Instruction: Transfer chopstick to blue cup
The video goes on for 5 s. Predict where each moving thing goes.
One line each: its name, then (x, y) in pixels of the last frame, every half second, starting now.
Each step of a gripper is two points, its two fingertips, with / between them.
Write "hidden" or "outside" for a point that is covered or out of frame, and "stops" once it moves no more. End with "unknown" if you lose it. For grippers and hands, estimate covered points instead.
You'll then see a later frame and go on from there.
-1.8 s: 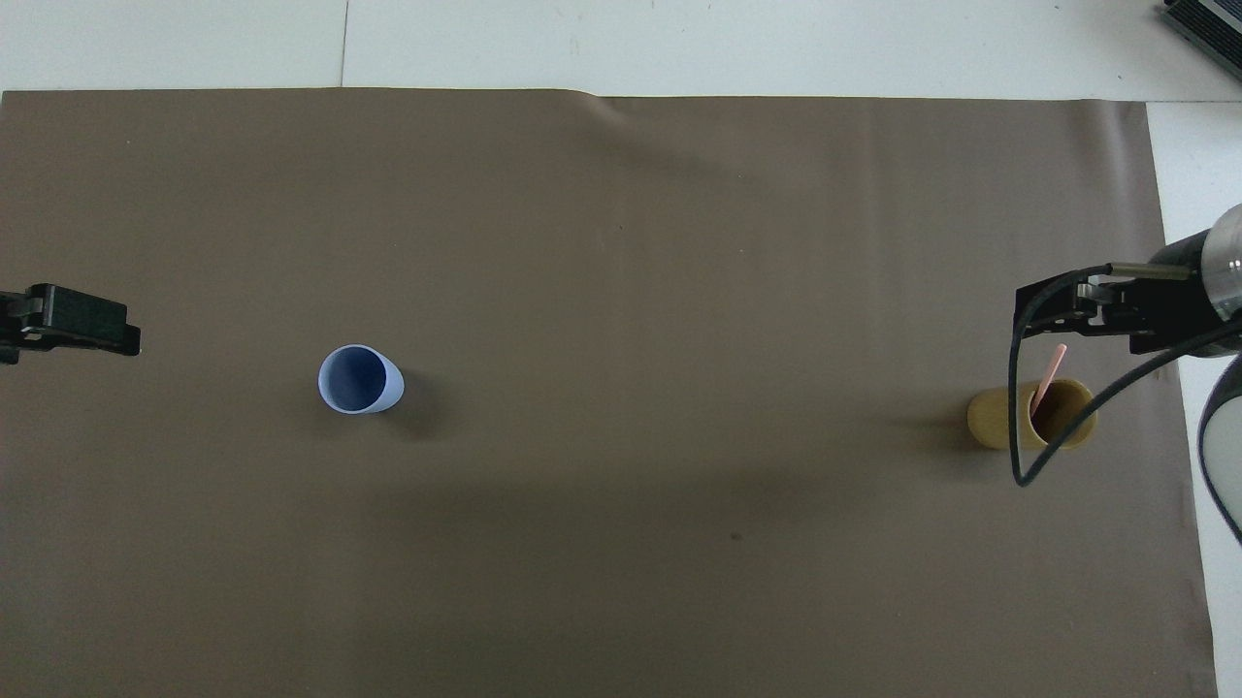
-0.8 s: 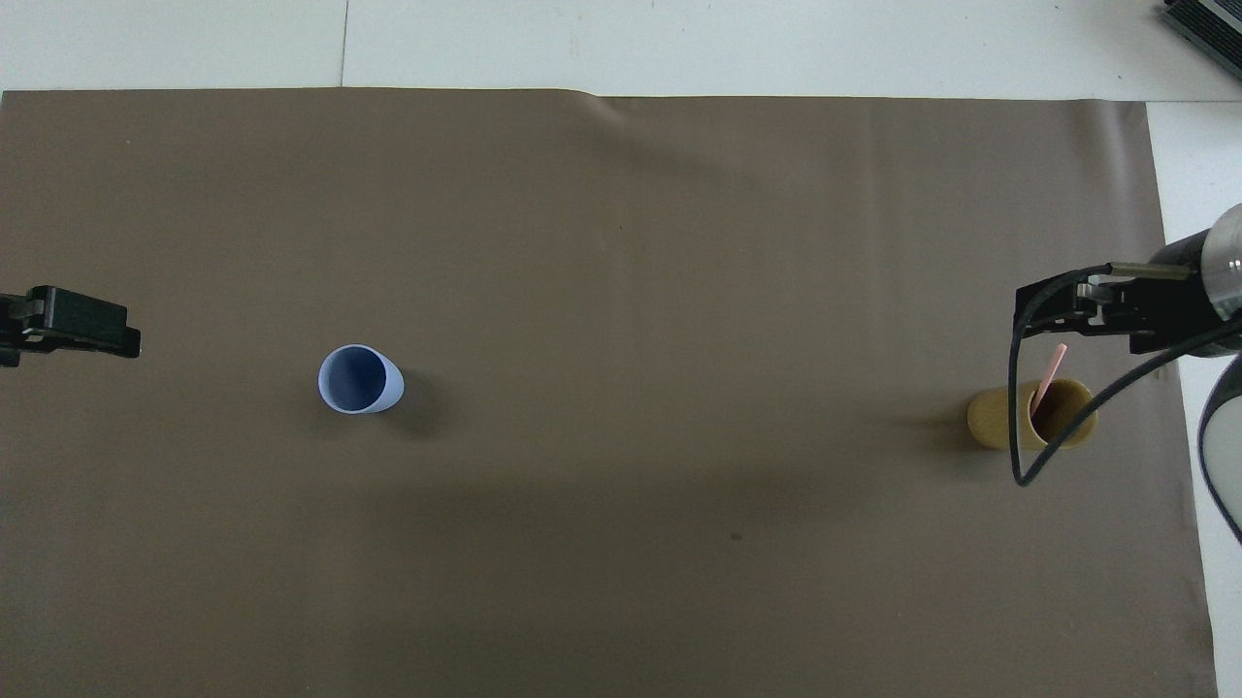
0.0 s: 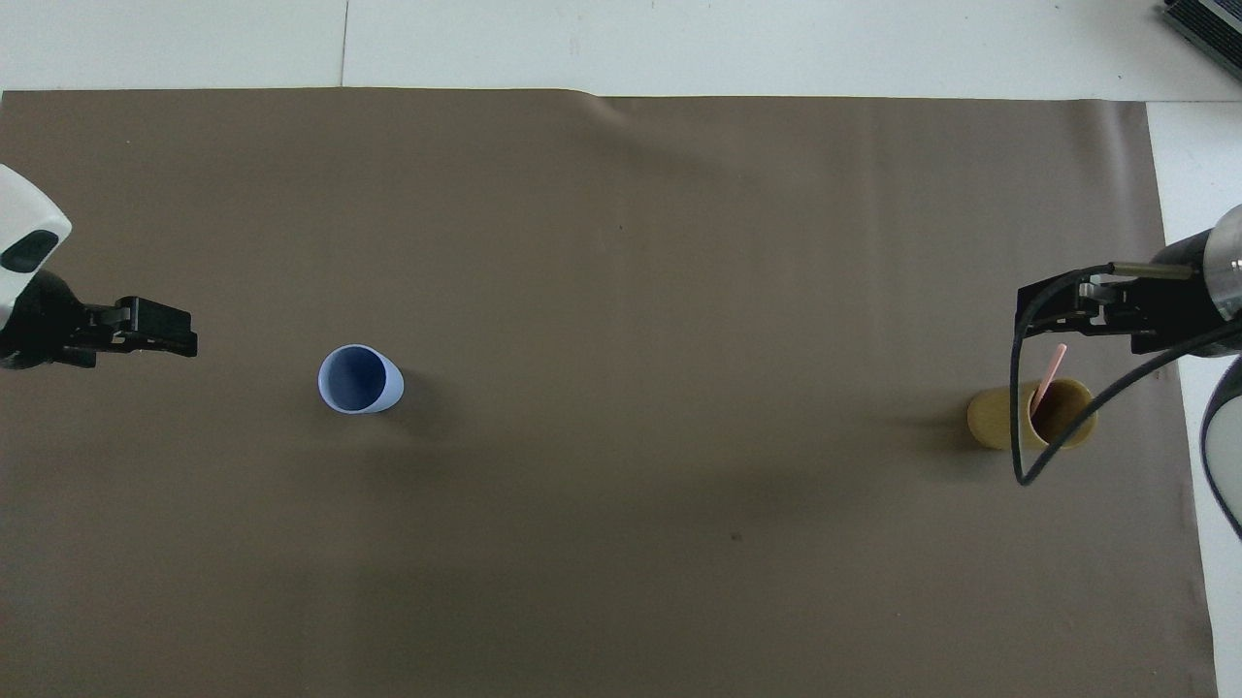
blue cup: (361, 380) (361, 380) (361, 380) (361, 380) (358, 379) (365, 364) (412, 338) (572, 318) (640, 351) (682, 382) (684, 395)
robot's left gripper: (186, 343)/(89, 354) (274, 349)/(190, 359) (346, 368)/(271, 378) (347, 375)/(278, 385) (323, 381)/(312, 382) (321, 380)/(317, 380) (372, 341)/(368, 342) (540, 325)/(536, 327) (615, 349)/(611, 351) (649, 386)/(645, 387) (654, 403)/(650, 404)
robot's right gripper: (1135, 337)/(1027, 324) (1136, 337)/(1028, 324) (1175, 338)/(1066, 319) (1174, 338)/(1065, 319) (1175, 339)/(1067, 319) (1173, 326)/(1065, 314) stops

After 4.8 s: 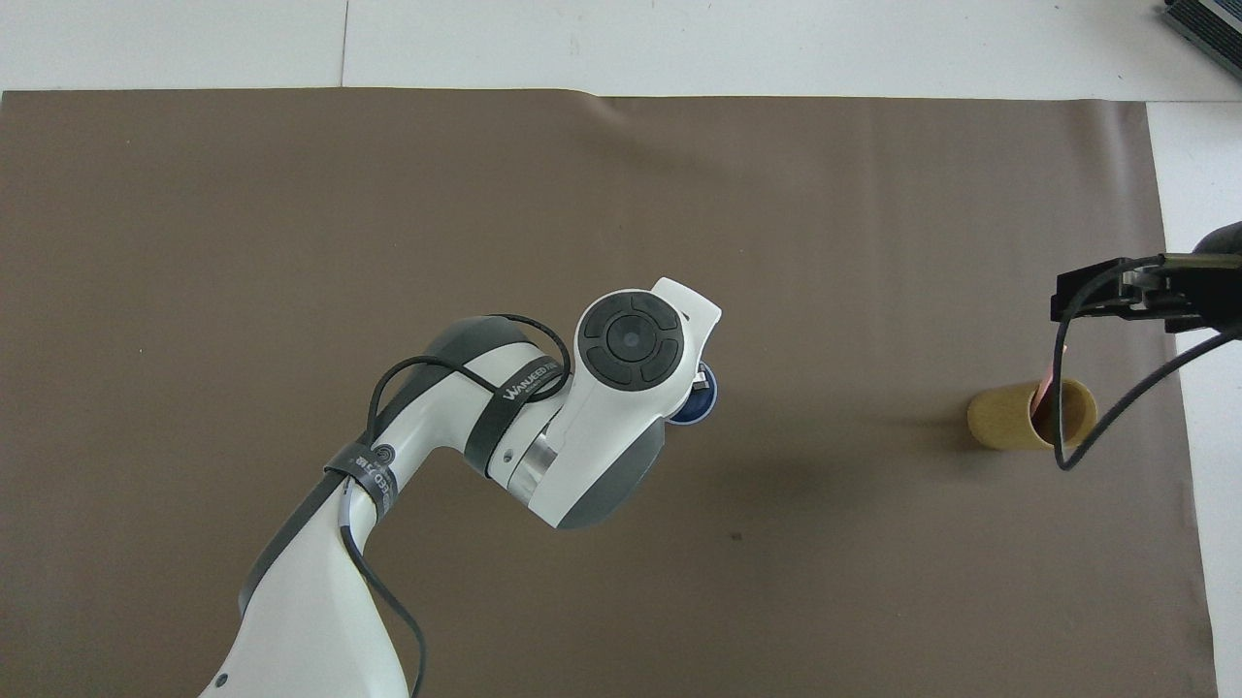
pink chopstick: (1042, 390) (1042, 390) (1042, 390) (1042, 390) (1042, 390) (1042, 390) (1040, 391) (1044, 396) (1076, 403) (1048, 393) (917, 380)
robot's left gripper: (651, 397)/(647, 398) (653, 407)/(642, 410) (666, 384)/(595, 402) (576, 337)/(494, 365) (436, 306)/(352, 331) (306, 312)/(219, 324) (194, 331)/(102, 328) (110, 333)/(2, 329) (57, 342)/outside (45, 346)/outside (55, 359)/outside
robot's right gripper: (1170, 318)/(1062, 307) (1170, 318)/(1062, 307) (1170, 318)/(1062, 308) (1165, 321)/(1059, 314) (1129, 299)/(1034, 301) (1090, 334)/(1015, 343) (1079, 342)/(1057, 348) (1083, 343)/(1076, 345) (1150, 348)/(1141, 351) (1111, 339)/(1102, 342) (968, 338)/(959, 341)

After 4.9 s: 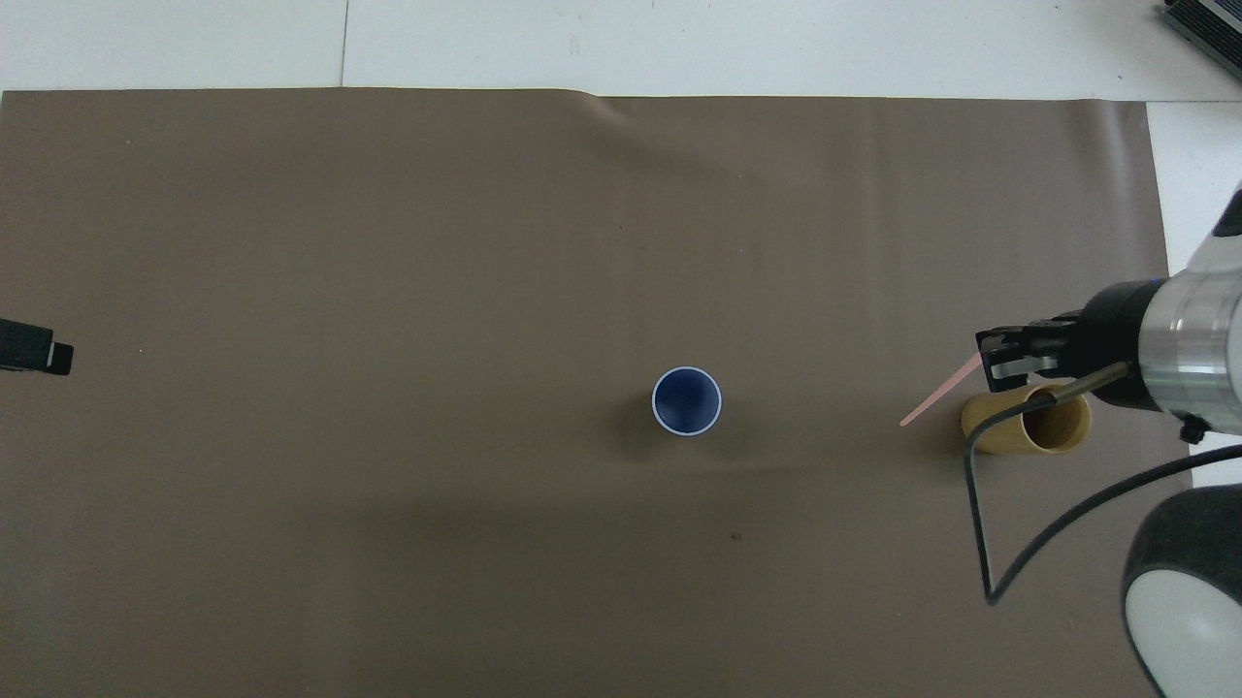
pink chopstick: (947, 386) (805, 361) (705, 380) (690, 398) (671, 387) (663, 377) stops
robot's right gripper: (996, 338)/(987, 341) (852, 318)/(843, 321) (747, 333)/(740, 337) (742, 349)/(732, 355) (747, 348)/(728, 358) (766, 337)/(731, 355) (922, 287)/(834, 314) (1048, 252)/(955, 263) (1092, 303)/(991, 295) (1098, 348)/(996, 338) (1095, 343)/(993, 342)

